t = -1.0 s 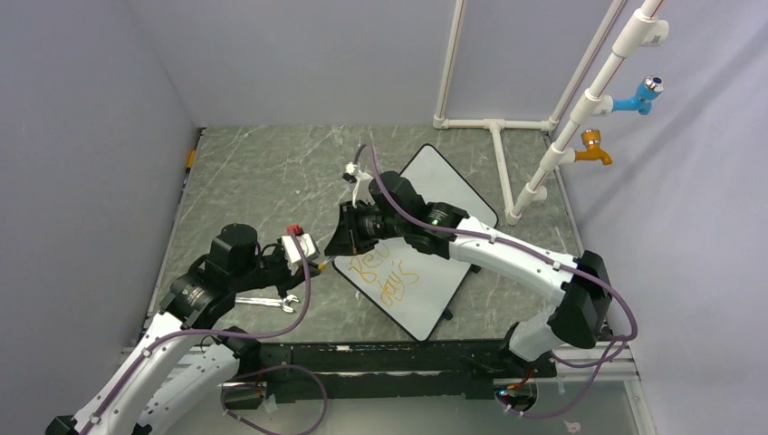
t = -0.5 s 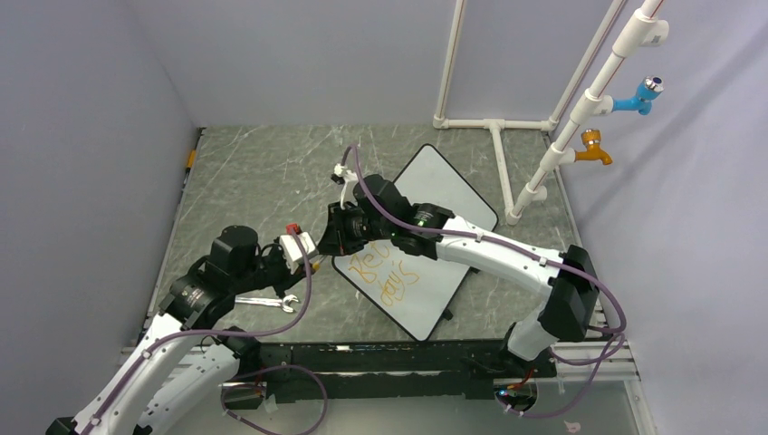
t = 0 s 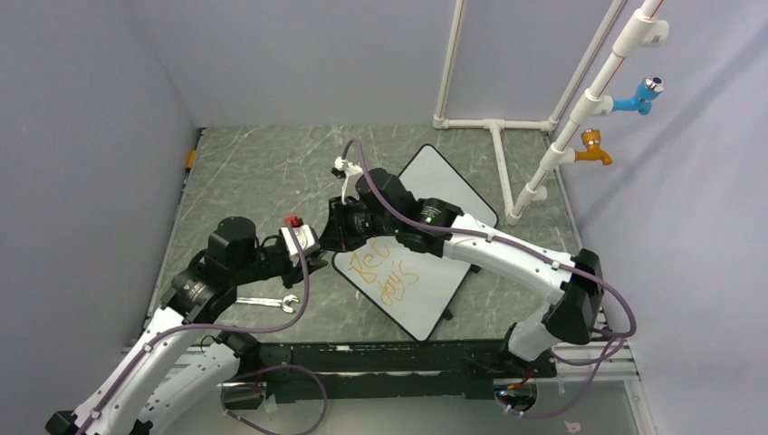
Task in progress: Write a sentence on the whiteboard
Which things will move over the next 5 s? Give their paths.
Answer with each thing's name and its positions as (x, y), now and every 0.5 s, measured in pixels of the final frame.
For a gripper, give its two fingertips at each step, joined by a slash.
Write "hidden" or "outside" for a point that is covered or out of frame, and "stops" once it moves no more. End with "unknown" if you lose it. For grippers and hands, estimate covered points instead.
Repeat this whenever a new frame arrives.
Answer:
marker with orange cap: (326, 251) (329, 245) (335, 226) (318, 201) hidden (300, 261) (314, 267) stops
robot's left gripper: (326, 254)/(329, 261) (334, 249)/(334, 250) (335, 234)/(335, 234) (315, 220)/(316, 220) (299, 252)/(299, 252) (304, 272)/(304, 272) (301, 272)/(309, 270) (287, 257)/(315, 255) (265, 219)/(301, 224) (259, 212)/(296, 218) (254, 218)/(291, 222)
robot's right gripper: (317, 246)/(319, 245) (323, 238)/(325, 237) (315, 227)/(346, 210) (373, 193)/(408, 177) (376, 212)/(410, 196) (383, 220)/(417, 205) (385, 225)/(419, 210) (391, 228)/(426, 212) (404, 229)/(438, 214) (426, 250)/(457, 239) (441, 258)/(470, 252)

